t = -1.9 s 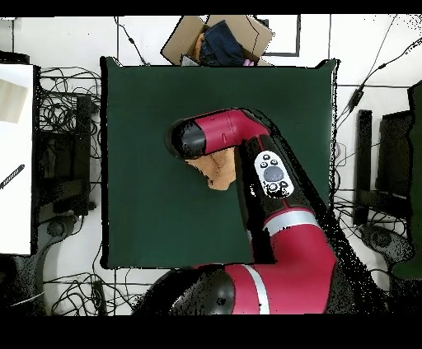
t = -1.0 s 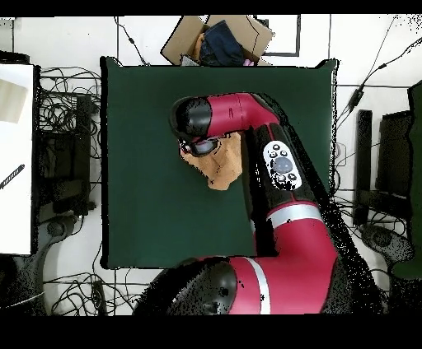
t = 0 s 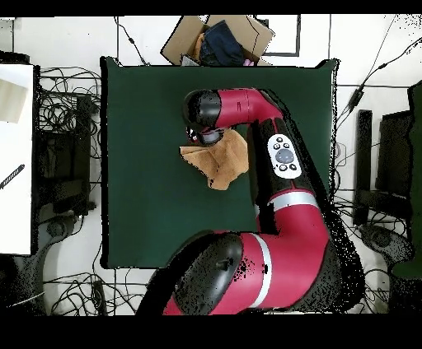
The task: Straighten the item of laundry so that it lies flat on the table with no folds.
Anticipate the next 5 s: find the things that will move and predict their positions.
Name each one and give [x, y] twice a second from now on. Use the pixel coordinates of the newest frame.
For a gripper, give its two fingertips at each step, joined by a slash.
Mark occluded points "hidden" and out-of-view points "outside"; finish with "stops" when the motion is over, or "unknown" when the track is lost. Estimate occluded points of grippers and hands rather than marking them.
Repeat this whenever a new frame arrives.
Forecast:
gripper: [203, 137]/[215, 133] [209, 131]/[220, 127] [213, 123]/[225, 119] [214, 120]/[225, 116] [214, 119]/[225, 115] [220, 110]/[232, 105] [226, 100]/[237, 94] [223, 100]/[235, 93] [221, 105]/[233, 99] [220, 112]/[231, 106] [219, 119]/[230, 113]

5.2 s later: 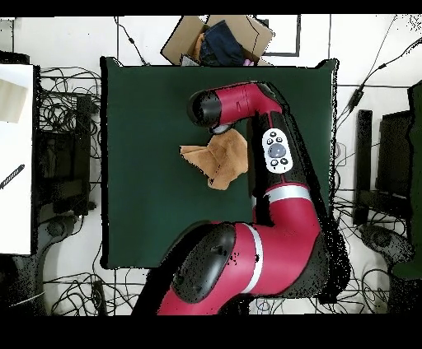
orange towel: [222, 158] [222, 158] [222, 158] [222, 160] [223, 163] [224, 165] [224, 166] [226, 167] [227, 169] [228, 171] [229, 173]
gripper: [219, 119]/[230, 113] [219, 120]/[230, 114] [220, 120]/[231, 114] [224, 125]/[235, 120] [226, 134]/[237, 128] [228, 138]/[239, 133] [227, 141]/[238, 136] [231, 144]/[242, 138] [233, 151]/[244, 145] [233, 155]/[244, 149] [233, 159]/[244, 154]

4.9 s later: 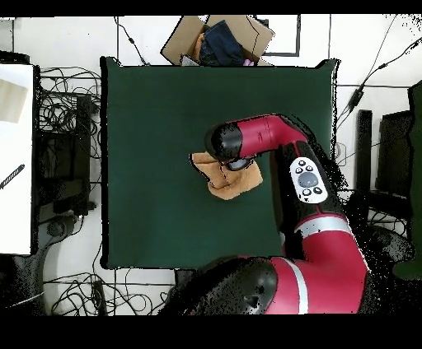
orange towel: [229, 173] [230, 175] [233, 176] [234, 177] [234, 178] [236, 176] stops
gripper: [233, 158]/[244, 153] [233, 165]/[244, 160] [237, 176]/[249, 171] [238, 181]/[250, 176] [238, 181]/[251, 176] [234, 191]/[247, 185] [234, 193]/[247, 188] [232, 192]/[245, 188] [236, 190]/[249, 187] [239, 188]/[251, 185] [239, 188]/[251, 185]

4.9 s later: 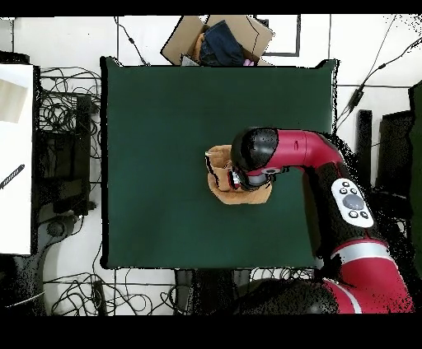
gripper: [239, 188]/[251, 185] [239, 188]/[251, 185] [240, 185]/[252, 182] [239, 177]/[252, 175] [241, 173]/[252, 170] [242, 173]/[254, 169] [243, 172]/[254, 169] [246, 171]/[257, 168] stops

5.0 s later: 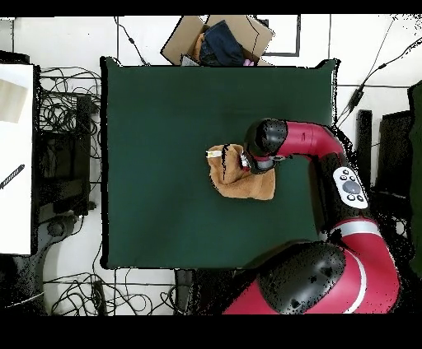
orange towel: [241, 172] [241, 172] [241, 171] [230, 161] [214, 158] [207, 162] [220, 164] [231, 162] [240, 156] [247, 147] [253, 144]
gripper: [249, 169]/[254, 168] [251, 168]/[252, 168] [250, 165]/[251, 165] [238, 155]/[238, 155] [203, 154]/[203, 154] [198, 159]/[198, 159] [237, 158]/[238, 158] [258, 158]/[259, 158] [273, 151]/[273, 151] [284, 137]/[285, 137] [292, 129]/[293, 129]

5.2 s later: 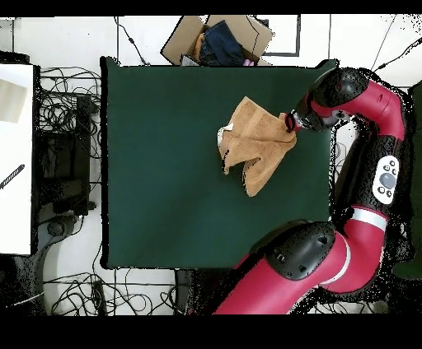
orange towel: [255, 142] [254, 142] [254, 142] [257, 143] [278, 140] [284, 141] [284, 142] [284, 145] [280, 144] [276, 144] [275, 144]
gripper: [291, 130]/[292, 130] [288, 129]/[288, 129] [287, 131]/[287, 130] [289, 128]/[289, 128] [301, 121]/[302, 121] [306, 122]/[307, 122] [305, 123]/[306, 122] [297, 119]/[298, 119] [281, 115]/[282, 115] [269, 116]/[270, 116] [268, 117]/[268, 116]

